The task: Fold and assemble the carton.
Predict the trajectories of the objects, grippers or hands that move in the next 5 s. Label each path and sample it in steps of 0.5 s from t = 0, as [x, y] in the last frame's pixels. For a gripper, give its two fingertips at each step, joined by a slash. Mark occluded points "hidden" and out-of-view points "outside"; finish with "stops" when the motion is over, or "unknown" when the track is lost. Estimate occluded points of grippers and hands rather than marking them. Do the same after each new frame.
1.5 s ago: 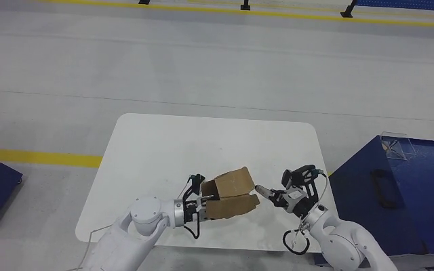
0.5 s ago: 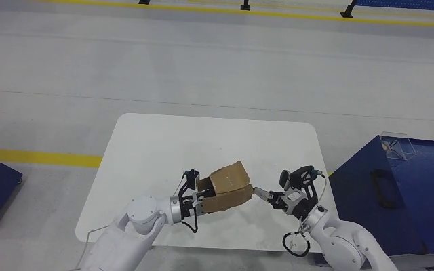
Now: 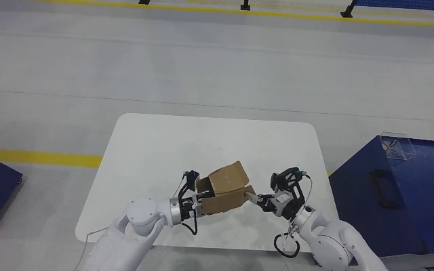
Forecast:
robot's left gripper: [233, 198]/[234, 197] [234, 199]/[234, 199] [236, 203]/[236, 203] [234, 200]/[234, 199] [234, 200]/[234, 200] [232, 198]/[232, 197] [234, 199]/[234, 199] [236, 202]/[236, 202] [237, 203]/[237, 202] [237, 204]/[237, 204] [239, 206]/[239, 206]
robot's right gripper: [243, 195]/[272, 177] [244, 187]/[276, 171] [242, 174]/[280, 159] [236, 184]/[273, 163] [231, 186]/[269, 164] [252, 181]/[287, 169] [246, 194]/[269, 179] [246, 190]/[271, 174] [242, 191]/[269, 173] [240, 189]/[268, 173] [242, 197]/[267, 181]

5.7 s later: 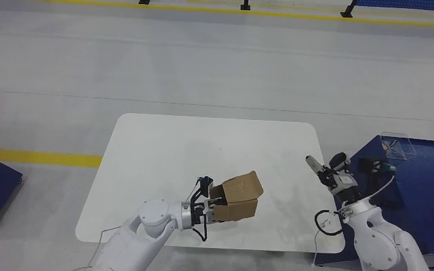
brown cardboard carton: [236, 198] [244, 193] [246, 193] [253, 192] [247, 183] [224, 189] [212, 199] [209, 204] stops
robot's left gripper: [246, 207]/[246, 206] [254, 201]/[254, 201] [254, 201]/[254, 201] [269, 207]/[269, 207] [258, 193]/[258, 193] [237, 199]/[236, 198] [218, 212]/[218, 212] [236, 216]/[210, 196] [233, 208]/[210, 170] [234, 210]/[210, 172] [207, 206]/[204, 170]
robot's right gripper: [306, 158]/[336, 156] [337, 152]/[367, 156] [337, 152]/[367, 156] [337, 152]/[367, 156] [337, 152]/[367, 156] [337, 152]/[367, 156] [337, 152]/[367, 156] [337, 152]/[367, 156] [337, 152]/[367, 156] [337, 152]/[367, 156] [303, 155]/[335, 154]

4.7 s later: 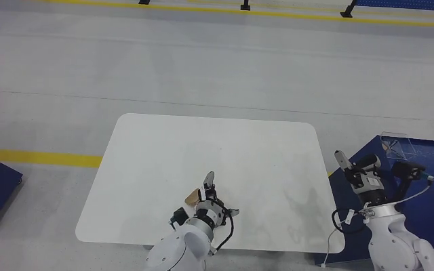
robot's left gripper: [233, 209]/[211, 171] [206, 213]/[209, 176] [206, 213]/[209, 176] [172, 243]/[194, 210] [177, 237]/[201, 207] [186, 235]/[210, 206] [187, 222]/[210, 191] [194, 225]/[204, 192] [196, 219]/[196, 190] [195, 215]/[180, 192] [194, 207]/[178, 185]
robot's right gripper: [335, 152]/[365, 157] [287, 159]/[319, 156] [284, 160]/[317, 156] [238, 188]/[268, 166] [213, 197]/[239, 173] [214, 197]/[240, 172] [214, 186]/[242, 164] [212, 193]/[239, 172] [211, 192]/[239, 171] [209, 201]/[236, 176] [210, 201]/[236, 176]

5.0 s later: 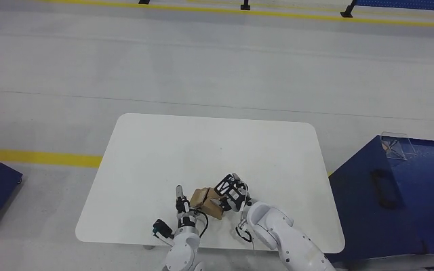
brown cardboard carton: [209, 203] [208, 200] [214, 202] [216, 203] [217, 203] [223, 203] stops
robot's left gripper: [194, 207]/[178, 185] [187, 194]/[166, 179] [196, 191]/[175, 178] [189, 191]/[171, 175] [196, 198]/[184, 177] [205, 209]/[194, 186] [212, 211]/[202, 189] [216, 219]/[219, 199] [218, 215]/[221, 198] stops
robot's right gripper: [210, 201]/[236, 176] [209, 203]/[234, 176] [219, 190]/[247, 167] [239, 205]/[261, 179] [228, 202]/[252, 178] [231, 181]/[259, 165] [232, 178]/[261, 162] [229, 188]/[256, 168] stops

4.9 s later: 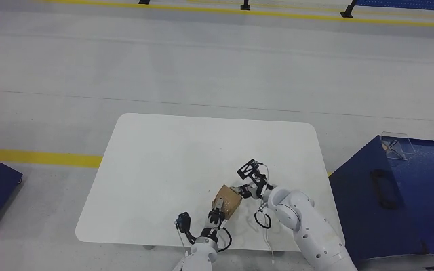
brown cardboard carton: [227, 202] [227, 202] [226, 202] [226, 202] [225, 202] [225, 202] [225, 201] [229, 193] [222, 192] hidden [217, 196]
robot's left gripper: [218, 214]/[221, 198] [217, 215]/[220, 198] [216, 215]/[220, 198] [210, 204]/[217, 188] [199, 193]/[219, 189] [209, 195]/[240, 221] [207, 194]/[235, 215] [219, 192]/[235, 204] [201, 183]/[222, 188] [206, 197]/[224, 203] [201, 161]/[242, 172]
robot's right gripper: [228, 190]/[254, 169] [229, 190]/[255, 169] [228, 192]/[253, 170] [234, 181]/[261, 163] [242, 174]/[271, 161] [245, 172]/[275, 160] [245, 172]/[275, 160] [246, 172]/[275, 160] [255, 169]/[283, 160] stops

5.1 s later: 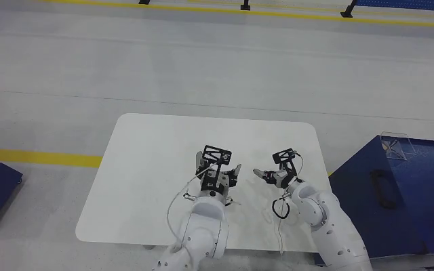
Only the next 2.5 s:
robot's left gripper: [199, 155]/[242, 167] [211, 178]/[221, 182] [218, 186]/[219, 187] [218, 184]/[218, 184] [217, 187]/[218, 187] [214, 167]/[218, 168]

